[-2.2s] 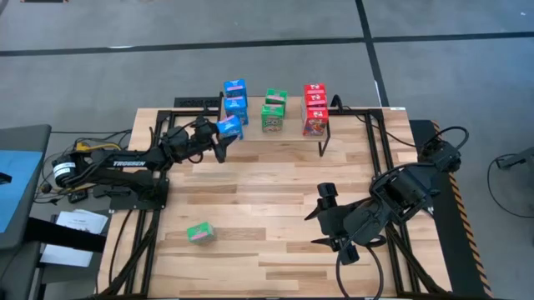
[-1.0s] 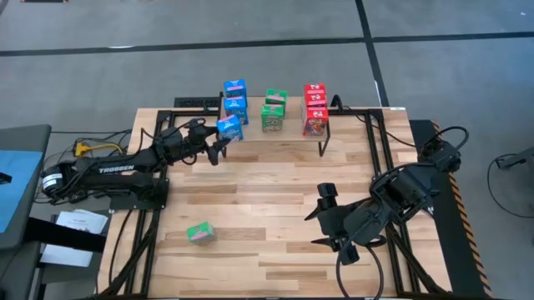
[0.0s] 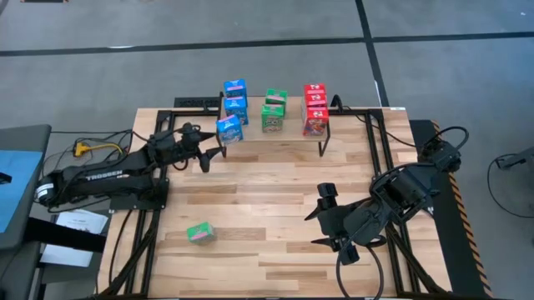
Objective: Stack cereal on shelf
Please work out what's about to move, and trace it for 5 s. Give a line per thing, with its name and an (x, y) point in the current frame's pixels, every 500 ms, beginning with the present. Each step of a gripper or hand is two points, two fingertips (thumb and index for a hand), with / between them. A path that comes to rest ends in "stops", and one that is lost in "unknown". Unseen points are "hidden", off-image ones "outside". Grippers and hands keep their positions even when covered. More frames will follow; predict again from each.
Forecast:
orange and black vacuum cleaner: hidden hidden hidden hidden (489, 285) (485, 265) (482, 253) (477, 240) (457, 194) (448, 178) (448, 175)
human hand: outside outside outside outside outside outside (515, 260)/(512, 269) (499, 223)/(495, 235) (466, 168)/(461, 181) (456, 149)/(452, 159) (458, 136)/(456, 146)
robot's left gripper: (216, 134)/(223, 147) (221, 145)/(226, 160) (221, 138)/(227, 152) (224, 135)/(232, 148) (225, 137)/(233, 150) (226, 141)/(234, 155) (231, 147)/(237, 161) (238, 145)/(245, 158) (234, 141)/(243, 154) (231, 136)/(241, 148) (232, 142)/(241, 155)

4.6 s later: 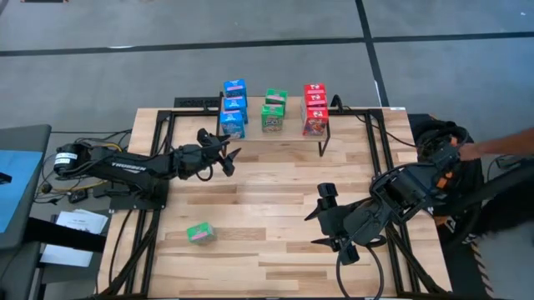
orange and black vacuum cleaner: (446, 177) (448, 175) (445, 140) (431, 86) (431, 53) (446, 33) (464, 17) (487, 8) (502, 5) (511, 3) (519, 2)
human hand: (455, 148)/(451, 157) (459, 133)/(457, 143) (458, 91)/(458, 101) (450, 49)/(446, 60) (447, 11)/(442, 20) outside outside outside outside outside outside
robot's left gripper: (231, 136)/(241, 148) (230, 142)/(239, 155) (219, 134)/(230, 146) (221, 130)/(231, 142) (224, 130)/(233, 142) (226, 129)/(236, 141) (226, 137)/(235, 150) (229, 139)/(238, 153) (234, 139)/(243, 153) (230, 134)/(240, 147) (232, 140)/(240, 154)

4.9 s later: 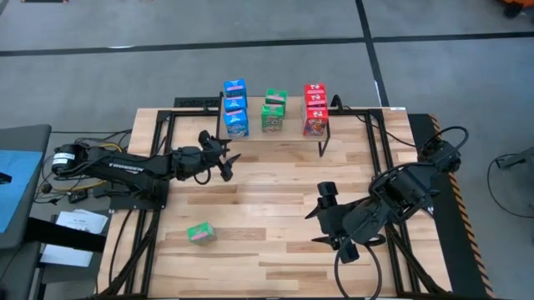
robot's left gripper: (232, 139)/(241, 153) (231, 138)/(240, 152) (231, 135)/(240, 148) (230, 132)/(239, 145) (236, 145)/(244, 159) (240, 161)/(246, 176) (246, 178)/(246, 194) (237, 186)/(237, 204) (216, 209)/(215, 228) (201, 219)/(202, 236) (198, 223)/(200, 240)
robot's right gripper: (312, 240)/(306, 217) (312, 240)/(306, 217) (312, 240)/(306, 217) (312, 240)/(306, 217) (313, 241)/(306, 218) (312, 241)/(307, 218) (312, 241)/(307, 218) (311, 241)/(308, 218) (308, 243)/(305, 221) (291, 247)/(289, 226) (286, 242)/(286, 221)

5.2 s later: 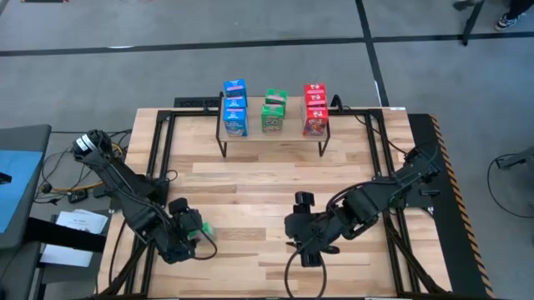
green cereal box: (201, 233) (201, 233) (201, 233) (201, 233) (201, 233) (201, 232) (204, 232) (212, 229) (226, 224) (240, 218) (251, 212)
robot's left gripper: (197, 223)/(200, 240) (200, 223)/(203, 241) (202, 222)/(205, 240) (197, 222)/(200, 239) (196, 222)/(199, 240) (197, 226)/(198, 236) (198, 226)/(199, 235) (206, 223)/(207, 232) (220, 218)/(220, 227) (232, 211)/(231, 220) (244, 204)/(242, 214)
robot's right gripper: (287, 243)/(286, 222) (287, 242)/(286, 221) (287, 242)/(286, 221) (287, 243)/(286, 222) (287, 243)/(287, 222) (287, 243)/(287, 222) (286, 241)/(286, 220) (284, 237)/(284, 217) (286, 242)/(284, 220) (285, 242)/(283, 213) (269, 226)/(271, 198)

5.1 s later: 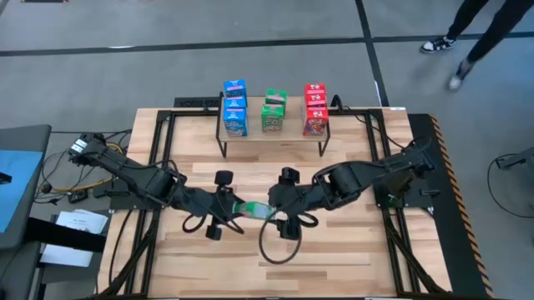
green cereal box: (255, 210) (258, 201) (259, 197) (260, 195) (261, 195) (261, 195) (261, 195) (262, 194) (270, 183) (279, 167) (280, 159)
human hand: outside outside (508, 52)/(491, 69) (519, 130)/(505, 142) outside outside outside outside outside outside outside
robot's left gripper: (246, 203)/(244, 213) (249, 196)/(248, 205) (247, 188)/(247, 198) (252, 188)/(251, 198) (254, 188)/(253, 198) (256, 191)/(255, 201) (256, 187)/(256, 199) (257, 184)/(255, 203) (250, 178)/(248, 200) (245, 183)/(244, 205) (245, 183)/(244, 205)
robot's right gripper: (267, 221)/(269, 194) (261, 212)/(260, 185) (259, 208)/(257, 180) (259, 207)/(258, 179) (262, 206)/(261, 181) (261, 203)/(261, 184) (261, 200)/(261, 186) (261, 200)/(261, 186) (269, 195)/(268, 180) (292, 179)/(290, 162) (299, 177)/(298, 162)

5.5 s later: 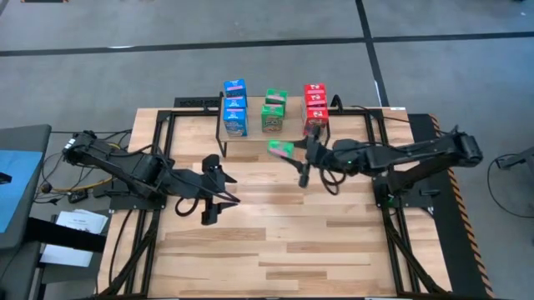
green cereal box: (280, 150) (274, 146) (282, 148) (289, 137) (286, 138) (276, 136) (276, 130) stops
robot's left gripper: (238, 182)/(238, 203) (234, 179)/(235, 199) (233, 179)/(235, 199) (233, 177)/(235, 197) (233, 172)/(236, 193) stops
robot's right gripper: (280, 158)/(283, 145) (272, 149)/(278, 138) (282, 157)/(288, 146) (288, 141)/(295, 132) (284, 141)/(291, 132) (273, 142)/(280, 133) (274, 134)/(281, 125) (274, 133)/(282, 124) (274, 134)/(283, 124) stops

